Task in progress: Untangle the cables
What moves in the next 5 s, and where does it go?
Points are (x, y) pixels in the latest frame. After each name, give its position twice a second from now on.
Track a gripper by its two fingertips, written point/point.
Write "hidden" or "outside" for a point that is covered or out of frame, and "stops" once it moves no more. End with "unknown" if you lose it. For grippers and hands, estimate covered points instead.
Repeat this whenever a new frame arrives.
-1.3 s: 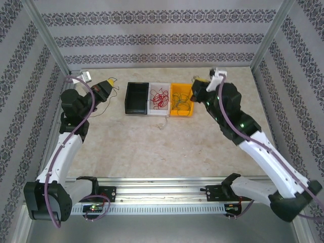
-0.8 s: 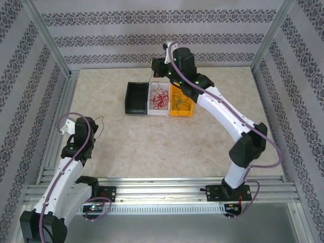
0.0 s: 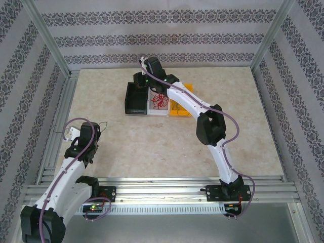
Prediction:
thin black cable: (85, 131) (85, 115) (86, 58) (125, 41) (147, 56) (148, 73) (141, 87) (138, 94) (138, 97) (139, 100) (138, 102)
robot's left gripper: (91, 134)/(91, 134) (92, 104)/(92, 104) (88, 26)/(88, 26) outside (137, 26)/(137, 26) (136, 51)/(136, 51) (132, 61)/(132, 61) (118, 58)/(118, 58) (117, 57)/(117, 57) (132, 74)/(132, 74) (133, 89)/(133, 89)
robot's right gripper: (135, 78)/(137, 78) (141, 77)/(150, 77) (157, 98)/(167, 98) (165, 104)/(174, 104) (178, 103)/(187, 104) (178, 105)/(187, 106) (180, 105)/(189, 106) (182, 106)/(192, 107) (182, 106)/(192, 108) (185, 107)/(194, 109) (186, 107)/(195, 109)

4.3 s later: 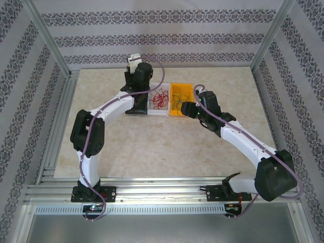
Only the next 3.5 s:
robot's left gripper: (130, 66)/(130, 66) (135, 86)/(135, 86) (130, 87)/(142, 82) (113, 82)/(130, 74) (75, 128)/(92, 120) (81, 118)/(99, 114) (88, 116)/(106, 114) (92, 115)/(110, 114)
robot's right gripper: (184, 106)/(193, 108) (186, 108)/(195, 109) (186, 108)/(195, 110) (192, 106)/(202, 109) (212, 118)/(231, 119) (215, 112)/(232, 114) (211, 110)/(229, 111) (211, 110)/(228, 111)

